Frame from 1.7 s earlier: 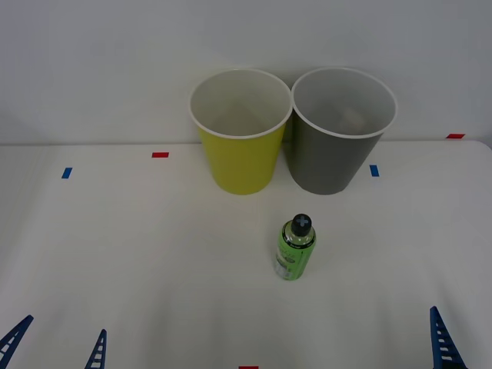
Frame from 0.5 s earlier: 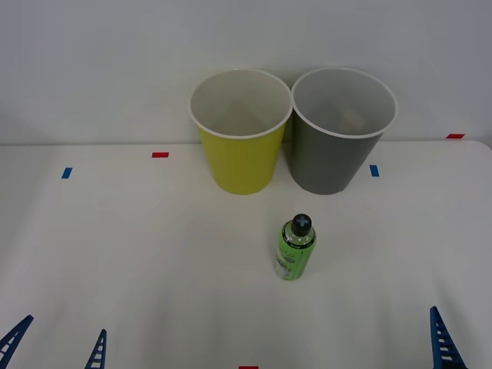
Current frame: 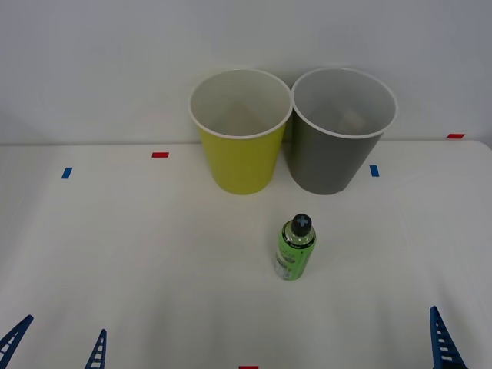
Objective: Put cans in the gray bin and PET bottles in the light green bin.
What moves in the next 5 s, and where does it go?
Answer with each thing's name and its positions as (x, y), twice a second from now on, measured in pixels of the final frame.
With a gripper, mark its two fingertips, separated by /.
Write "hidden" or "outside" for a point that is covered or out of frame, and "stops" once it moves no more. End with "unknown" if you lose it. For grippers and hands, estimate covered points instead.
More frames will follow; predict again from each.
robot's right gripper: (437, 310)/outside (437, 310)/outside (437, 310)/outside (417, 319)/(482, 315) (370, 324)/(432, 308) (333, 308)/(389, 287) (313, 315)/(368, 288) (293, 295)/(347, 270) (280, 282)/(333, 259) (273, 258)/(324, 237) (269, 249)/(318, 228)

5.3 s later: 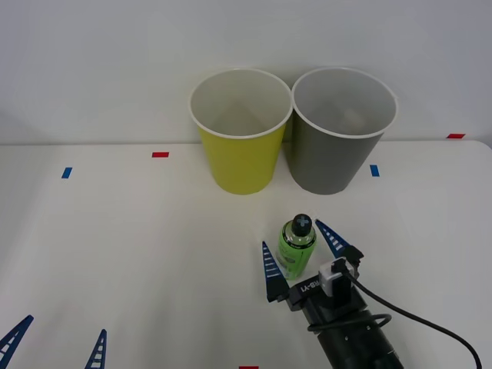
green PET bottle with black cap: (295, 248) (295, 248) (301, 248) (301, 239) (298, 214) (296, 186) (284, 141) (258, 84) (241, 42) (235, 19) (240, 8)
robot's right gripper: (265, 242)/(314, 222) (268, 238)/(313, 219) (289, 231)/(296, 228) (291, 223)/(297, 221) (290, 189)/(295, 187) (281, 172)/(287, 170) (267, 121)/(275, 120) (242, 59)/(250, 59) (226, 19)/(234, 20) outside outside

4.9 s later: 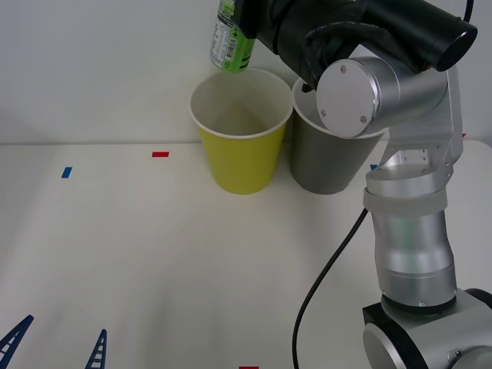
green PET bottle with black cap: (241, 7) (239, 11) (241, 58) (242, 117) (245, 141) (247, 149) (250, 152) stops
robot's right gripper: outside outside outside outside (252, 21)/(316, 6) (333, 79)/(397, 62) (397, 128)/(468, 117) (392, 189)/(462, 182) (411, 247)/(486, 243) (421, 302)/outside (418, 322)/outside

